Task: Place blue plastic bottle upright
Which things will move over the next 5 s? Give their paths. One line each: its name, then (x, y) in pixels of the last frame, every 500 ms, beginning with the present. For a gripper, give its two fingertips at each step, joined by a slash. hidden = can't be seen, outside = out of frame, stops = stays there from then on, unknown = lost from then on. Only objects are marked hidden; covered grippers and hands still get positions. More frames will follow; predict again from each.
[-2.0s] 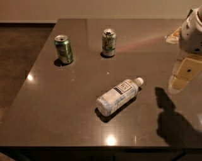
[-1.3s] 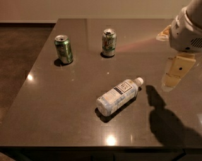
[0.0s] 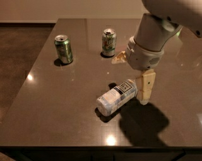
clear plastic bottle with blue label: (119, 97) (119, 97) (119, 96) (118, 93) (118, 82) (118, 71) (119, 61) (118, 56) (117, 53) (116, 51) (116, 49)
robot gripper: (144, 103)/(113, 62) (144, 108)/(109, 70) (137, 105)/(113, 78) (130, 98)/(118, 81) (130, 87)/(117, 70) (129, 75)/(116, 58) (129, 65)/(115, 49) (128, 58)/(112, 43) (126, 55)/(110, 41) (125, 52)/(109, 39) (124, 50)/(108, 38)

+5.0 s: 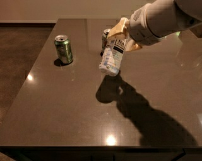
clear plastic bottle with blue label: (116, 49) (116, 48) (116, 47) (116, 46) (115, 47) (116, 48) (117, 51) (117, 54) (117, 57) (117, 60) (118, 61)
robot gripper: (124, 50)/(108, 38) (122, 48)/(109, 37) (121, 45)/(110, 36) (119, 43)/(110, 36) (117, 41)/(108, 40) (118, 42)/(109, 43) (120, 44)/(110, 48) (121, 48)/(109, 53) (123, 50)/(110, 57) (123, 51)/(109, 59) (124, 52)/(109, 60)

